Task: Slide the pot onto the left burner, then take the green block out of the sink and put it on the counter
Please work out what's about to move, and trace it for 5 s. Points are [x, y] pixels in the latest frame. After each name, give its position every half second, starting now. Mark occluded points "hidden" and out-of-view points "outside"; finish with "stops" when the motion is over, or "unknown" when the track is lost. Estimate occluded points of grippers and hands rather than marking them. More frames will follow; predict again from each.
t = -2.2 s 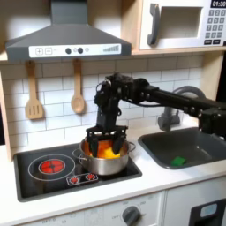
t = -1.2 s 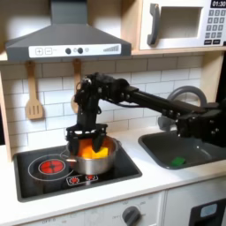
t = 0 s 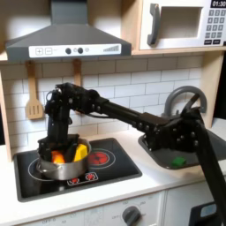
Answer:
gripper: [55, 161] [55, 161] [61, 157] [67, 145] [83, 130] [102, 132] [121, 141] [136, 148] [142, 150] stops

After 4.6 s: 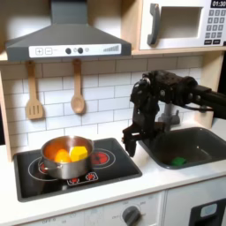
gripper: [141, 150] [141, 150] [141, 150] [142, 150] [141, 150] [111, 144] [101, 132] [112, 145] [160, 172] [202, 178] [202, 178]

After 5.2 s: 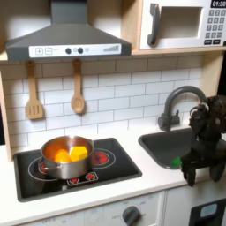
gripper: [202, 178] [201, 178] [195, 170] [189, 161] [183, 159] [179, 152] [172, 150] [170, 152] [168, 155] [169, 157] [174, 164]

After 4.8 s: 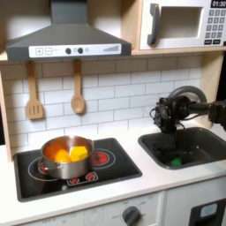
green block: [177, 163] [182, 163] [186, 162] [184, 162] [180, 162] stops
gripper: [172, 162] [176, 165] [186, 158] [180, 154] [177, 155] [177, 152] [173, 148] [167, 153] [171, 159] [180, 160] [184, 160]

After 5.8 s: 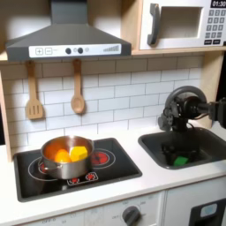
green block: [180, 162] [179, 162] [178, 162] [178, 160] [176, 153] [173, 146] [173, 140] [165, 136] [147, 138] [136, 142] [136, 150]
gripper: [180, 162] [178, 163] [178, 163] [176, 159] [175, 151] [171, 142] [171, 136] [164, 130] [146, 133] [135, 137] [136, 145]

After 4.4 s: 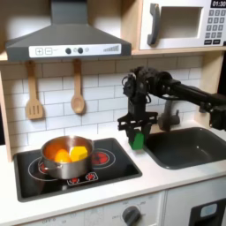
green block: [136, 141] [136, 149] [143, 151] [140, 149] [137, 148] stops
gripper: [137, 136] [135, 143] [143, 146] [141, 146] [137, 144] [135, 146] [137, 143] [145, 130] [157, 139] [169, 158] [169, 166]

